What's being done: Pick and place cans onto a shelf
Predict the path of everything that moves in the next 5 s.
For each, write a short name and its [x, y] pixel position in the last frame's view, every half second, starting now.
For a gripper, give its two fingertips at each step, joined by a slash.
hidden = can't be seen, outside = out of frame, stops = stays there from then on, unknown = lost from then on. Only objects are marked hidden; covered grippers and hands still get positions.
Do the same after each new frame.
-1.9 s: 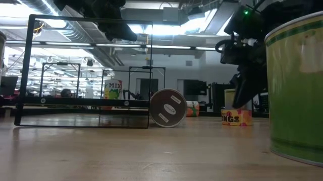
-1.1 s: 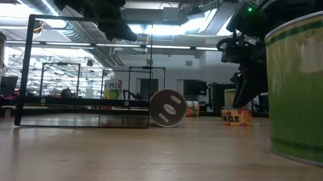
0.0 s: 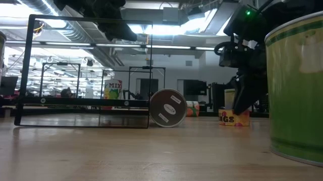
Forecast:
yellow pineapple rings can: [234, 118] [209, 96] [164, 45] [135, 70] [124, 85] [123, 91] [124, 93] stops
robot's left gripper: [136, 39]/[136, 38] [136, 39]/[136, 38] [134, 31]/[134, 29] [125, 12]/[125, 9] [122, 21]/[122, 19] [122, 21]/[122, 19] [122, 21]/[122, 19] [122, 21]/[122, 18] [127, 28]/[126, 26] [139, 44]/[138, 42] [133, 57]/[129, 53]
robot's right gripper: [237, 117]/[236, 117] [213, 89]/[212, 89] [167, 39]/[167, 39] [131, 63]/[130, 63] [130, 88]/[129, 88] [130, 89]/[128, 89] [131, 89]/[128, 89] [135, 58]/[132, 59] [181, 5]/[176, 8] [216, 15]/[211, 18] [227, 33]/[223, 36]

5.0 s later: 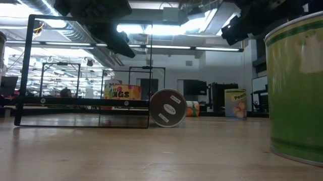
yellow pineapple rings can: [127, 94] [127, 94] [127, 94] [128, 94] [126, 94] [115, 92] [93, 89] [83, 90] stops
robot's left gripper: [133, 57]/[129, 53] [134, 53]/[130, 49] [131, 62]/[127, 60] [125, 84]/[117, 84] [118, 92]/[114, 92] [106, 88]/[106, 88] [85, 82]/[85, 82] [78, 82]/[76, 81] [79, 82]/[76, 81] [93, 71]/[93, 71] [98, 83]/[98, 83]

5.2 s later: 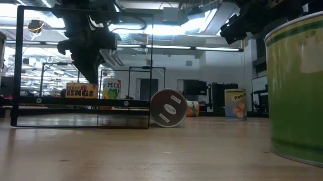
yellow pineapple rings can: [82, 92] [79, 91] [76, 90] [73, 90] [70, 89] stops
robot's left gripper: [96, 88]/[96, 88] [91, 94]/[91, 94] [83, 91]/[83, 91] [102, 77]/[102, 77] [138, 52]/[138, 52] [143, 47]/[143, 45] [143, 48]/[142, 46] [142, 48]/[142, 47] [142, 48]/[142, 47] [142, 48]/[142, 46] [142, 42]/[141, 40]
robot's right gripper: [225, 31]/[221, 35] [226, 32]/[221, 35] [226, 32]/[221, 35] [226, 32]/[222, 35] [225, 31]/[221, 34] [229, 29]/[221, 39] [276, 70]/[269, 78] [297, 88]/[297, 92] [299, 97]/[300, 99] [305, 107]/[305, 106] [281, 93]/[281, 93]

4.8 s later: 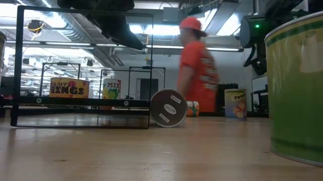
green can with orange fruit picture: hidden [224, 74] [192, 87] [182, 102] [182, 107] stops
robot's left gripper: [142, 48]/[142, 46] [140, 35]/[139, 33] [140, 36]/[139, 33] [139, 37]/[138, 35] [139, 37]/[138, 35] [139, 37]/[138, 35] [141, 34]/[140, 32] [156, 20]/[157, 16] [174, 31]/[176, 27] [195, 59]/[199, 57] [190, 84]/[194, 83]
robot's right gripper: [301, 105]/[301, 105] [241, 70]/[241, 70] [193, 77]/[192, 77] [190, 97]/[189, 97] [189, 100]/[188, 100] [189, 100]/[186, 100] [196, 74]/[194, 74] [224, 54]/[221, 56] [234, 56]/[232, 57] [232, 54]/[230, 55] [232, 54]/[230, 55]

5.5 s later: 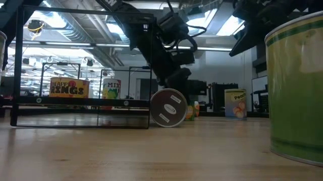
green can with orange fruit picture: [183, 109] [182, 109] [180, 108] [175, 81] [140, 49] [110, 63] [87, 83] [86, 87] stops
robot's left gripper: [185, 103]/[189, 104] [184, 104]/[187, 106] [187, 104]/[187, 104] [182, 76]/[182, 76] [142, 38]/[142, 38] [103, 50]/[103, 50] [82, 74]/[82, 74] [85, 74]/[84, 73] [86, 74]/[83, 73] [87, 63]/[86, 62] [94, 45]/[92, 45]
robot's right gripper: [232, 54]/[230, 55] [232, 54]/[230, 55] [232, 54]/[230, 55] [233, 54]/[230, 56] [233, 54]/[230, 56] [233, 54]/[230, 56] [233, 54]/[230, 56] [233, 54]/[230, 56] [233, 54]/[230, 56] [232, 54]/[230, 55] [226, 50]/[224, 52]

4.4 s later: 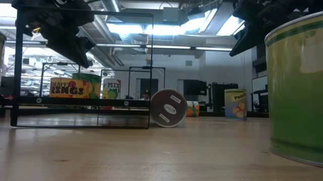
orange carrot can: [190, 109] [190, 109] [190, 109] [190, 109] [190, 109] [190, 109] [190, 109] [190, 109] [190, 109] [191, 109] [199, 109]
robot's left gripper: [87, 67]/[85, 66] [91, 49]/[89, 48] [98, 40]/[96, 39] stops
robot's right gripper: [233, 54]/[230, 56] [230, 53]/[228, 54] [202, 36]/[205, 39] [184, 55]/[189, 56] [176, 81]/[181, 80] [177, 93]/[183, 91] [179, 98]/[185, 96] [177, 98]/[183, 97] [180, 100]/[186, 98] [182, 105]/[188, 102] [187, 106]/[193, 103]

